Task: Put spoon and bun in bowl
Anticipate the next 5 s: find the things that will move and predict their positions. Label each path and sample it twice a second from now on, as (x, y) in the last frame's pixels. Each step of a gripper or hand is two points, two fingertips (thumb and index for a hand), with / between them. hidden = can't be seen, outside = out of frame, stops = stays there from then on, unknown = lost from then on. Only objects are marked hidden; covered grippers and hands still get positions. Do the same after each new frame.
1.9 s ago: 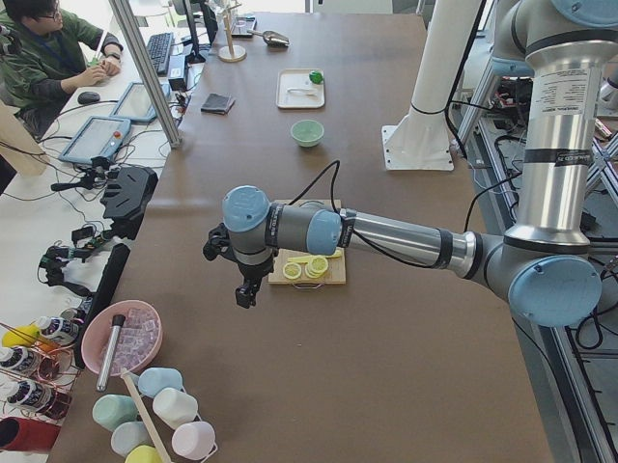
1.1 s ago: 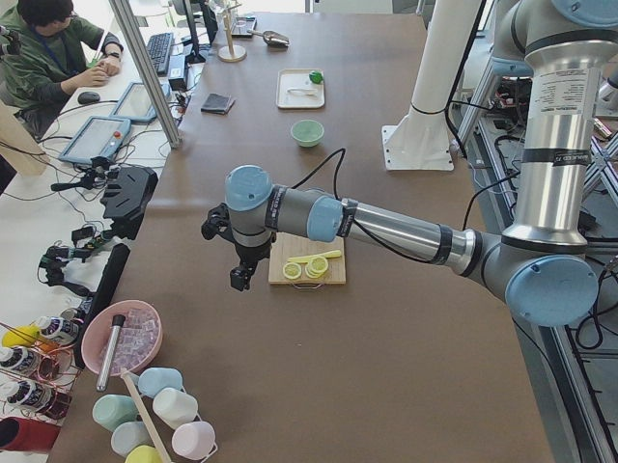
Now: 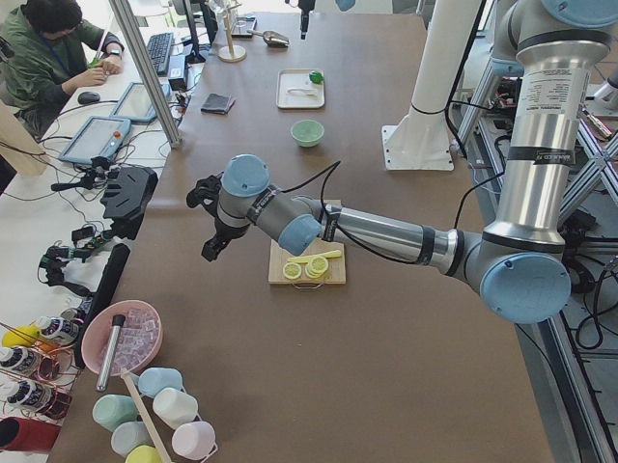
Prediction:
white spoon: (302, 92) (302, 92) (302, 92) (302, 92) (302, 93) (300, 97) (299, 101) (300, 112) (302, 125) stops
hand on the left: (99, 68)/(105, 73) (92, 65)/(98, 70) (87, 63)/(93, 69) (83, 62)/(88, 67) (80, 63)/(85, 68) (81, 70)/(85, 73) (81, 77)/(85, 78) stops
hand on the right: (98, 63)/(103, 70) (98, 63)/(105, 72) (98, 64)/(105, 73) (98, 65)/(105, 74) (98, 62)/(105, 70) (98, 46)/(105, 50) (98, 29)/(104, 30) (96, 36)/(102, 36) (94, 49)/(100, 51) (95, 50)/(101, 52) (98, 41)/(105, 44)
robot's left gripper: (213, 257)/(236, 234) (217, 255)/(241, 233) (220, 257)/(243, 235) (221, 259)/(244, 237) (220, 259)/(244, 237) (220, 259)/(244, 237) (221, 259)/(244, 237) (221, 259)/(245, 237) (221, 259)/(245, 237) (224, 258)/(246, 235) (248, 239)/(265, 215)
robot's right gripper: (303, 39)/(302, 30) (297, 71)/(299, 60) (293, 88)/(295, 78) (294, 93)/(297, 86) (296, 94)/(298, 89) (294, 94)/(295, 92) (288, 100)/(290, 99) (295, 116)/(298, 114) (296, 123)/(300, 120) (285, 111)/(295, 102) (284, 75)/(289, 65)

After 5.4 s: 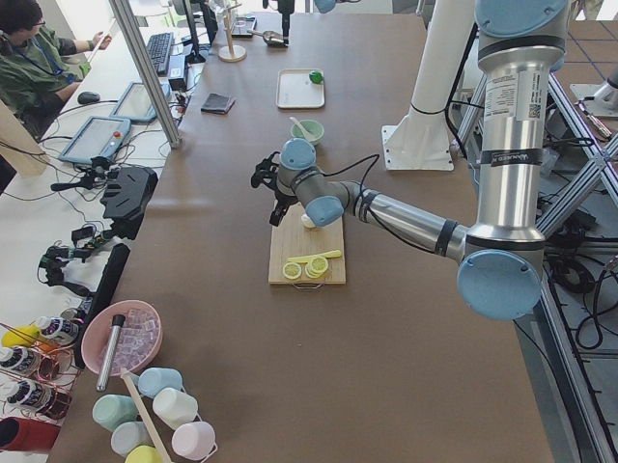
white bun: (310, 220) (310, 220) (310, 219) (310, 207) (311, 177) (312, 147) (312, 133) stops
hand on the right: (100, 34)/(109, 37) (99, 33)/(107, 37) (99, 35)/(106, 39) (100, 43)/(106, 43) (100, 45)/(106, 44) (100, 47)/(106, 46) stops
robot's left gripper: (277, 223)/(290, 201) (299, 225)/(312, 207) (306, 229)/(317, 214) (306, 217)/(311, 211) (299, 174)/(301, 171) (310, 135)/(313, 131) (305, 133)/(314, 117) (293, 155)/(302, 137) (255, 213)/(268, 193) (226, 284)/(248, 259) (243, 344)/(264, 313)
robot's right gripper: (286, 44)/(286, 35) (296, 22)/(292, 13) (297, 20)/(294, 11) (297, 20)/(294, 11) (298, 20)/(294, 11) (298, 20)/(295, 11) (298, 20)/(295, 11) (301, 21)/(297, 12) (307, 20)/(305, 10) (313, 14)/(311, 4) (316, 12)/(314, 2)

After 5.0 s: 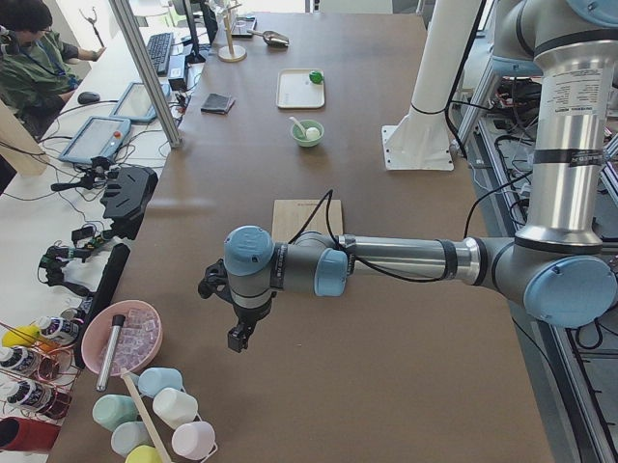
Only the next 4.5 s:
hand on the right: (99, 51)/(104, 49) (99, 51)/(104, 49) (98, 52)/(104, 50) (97, 52)/(103, 52) (96, 53)/(102, 53) (96, 53)/(101, 54) (95, 54)/(101, 55) (94, 56)/(99, 57) (92, 59)/(97, 61) (92, 60)/(97, 63)

